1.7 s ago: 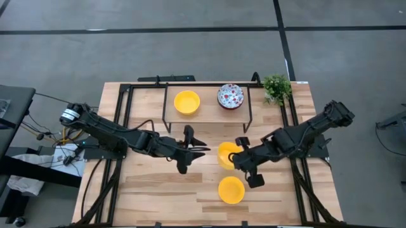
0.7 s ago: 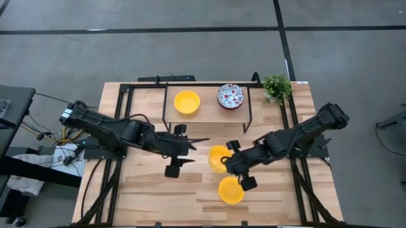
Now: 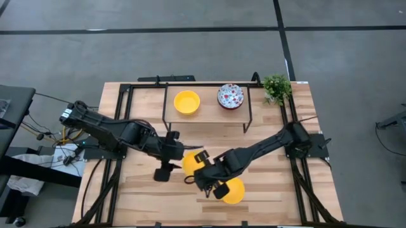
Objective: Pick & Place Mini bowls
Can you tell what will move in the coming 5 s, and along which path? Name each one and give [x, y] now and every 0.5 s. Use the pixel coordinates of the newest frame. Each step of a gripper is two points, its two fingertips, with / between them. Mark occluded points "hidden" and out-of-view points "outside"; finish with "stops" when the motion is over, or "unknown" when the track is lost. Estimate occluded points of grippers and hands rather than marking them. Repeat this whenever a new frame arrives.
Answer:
yellow mini bowl: [195, 163] [192, 163] [188, 163] [186, 164] [186, 165] [186, 165] [185, 164] [185, 163] [185, 161] [184, 159] [183, 158]
robot's left gripper: [183, 158]/[181, 168] [175, 164]/[169, 172] [176, 164]/[170, 172] [180, 165]/[174, 173] [178, 165]/[172, 173] [178, 168]/[174, 173] [177, 171]/[176, 172] [177, 173]/[177, 173] [177, 172]/[177, 172] [176, 171]/[176, 171] [174, 170]/[173, 170]
robot's right gripper: [203, 176]/[203, 176] [193, 175]/[193, 175] [194, 177]/[194, 177] [193, 176]/[193, 176] [193, 178]/[193, 178] [193, 178]/[193, 178] [194, 178]/[194, 178] [193, 178]/[192, 177] [193, 181]/[190, 173] [208, 174]/[206, 166] [221, 161]/[221, 155]

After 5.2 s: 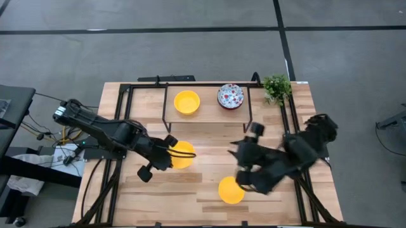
yellow mini bowl: [181, 155] [179, 138] [179, 126] [176, 127] [169, 124] [171, 120] [181, 105] [182, 93] [184, 92] [186, 96] [187, 98]
robot's left gripper: [172, 167]/[172, 167] [174, 149]/[173, 149] [178, 138]/[178, 138] [177, 139]/[177, 139] [168, 137]/[167, 137] [170, 133]/[170, 133] [181, 119]/[181, 119] [184, 107]/[184, 107] [185, 103]/[185, 103] [186, 106]/[186, 107] [187, 109]/[187, 109]
robot's right gripper: [229, 150]/[230, 144] [247, 146]/[251, 140] [245, 148]/[249, 144] [222, 145]/[224, 140] [200, 150]/[200, 144] [239, 156]/[238, 149] [243, 152]/[242, 146] stops

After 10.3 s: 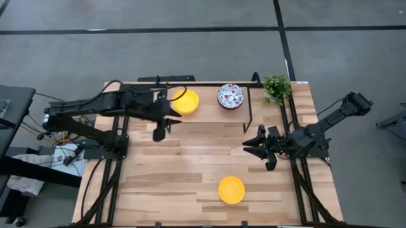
robot's left gripper: [182, 117]/[182, 121] [178, 130]/[177, 135] [177, 132]/[177, 136] [177, 132]/[177, 136] [178, 131]/[177, 136] [184, 137]/[183, 142] stops
robot's right gripper: [243, 149]/[242, 144] [244, 147]/[243, 143] [234, 158]/[234, 154] [234, 174]/[235, 170] [233, 179]/[234, 175] [232, 182]/[234, 178] stops

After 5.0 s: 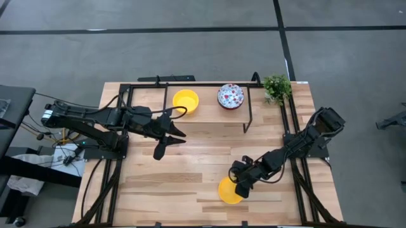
yellow mini bowl: [232, 190] [234, 194] [227, 191] [213, 170] [206, 159] [204, 159] stops
robot's left gripper: [186, 137]/[186, 142] [187, 137]/[186, 142] [188, 138]/[187, 143] [186, 152]/[184, 157] [189, 155]/[187, 158] [189, 159]/[187, 162] [191, 161]/[188, 164] [194, 162]/[191, 165] [195, 163]/[192, 166] [193, 165]/[191, 168] [191, 164]/[188, 167]
robot's right gripper: [233, 182]/[234, 178] [235, 183]/[235, 183] [229, 181]/[229, 181] [216, 160]/[216, 160] [211, 150]/[212, 150] [210, 152]/[210, 152] stops

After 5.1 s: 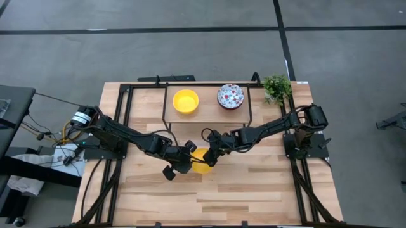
yellow mini bowl: [202, 161] [202, 161] [200, 161] [198, 161] [196, 161] [193, 165] [190, 142] [185, 116] [180, 91] [182, 94] [184, 97]
robot's left gripper: [192, 164]/[189, 167] [191, 166]/[191, 166] [191, 168]/[191, 168] [190, 169]/[190, 169] [187, 170]/[187, 170] [185, 174]/[185, 174] [185, 157]/[185, 157] [178, 124]/[178, 124] [180, 106]/[180, 106] [181, 109]/[181, 109] [181, 110]/[181, 110]
robot's right gripper: [208, 153]/[208, 153] [207, 152]/[207, 152] [205, 155]/[206, 154] [206, 161]/[208, 156] [216, 164]/[217, 160] [226, 168]/[226, 166] [227, 167]/[227, 167] [220, 171]/[220, 171] [218, 166]/[218, 166] [218, 163]/[218, 163] [217, 163]/[217, 163]

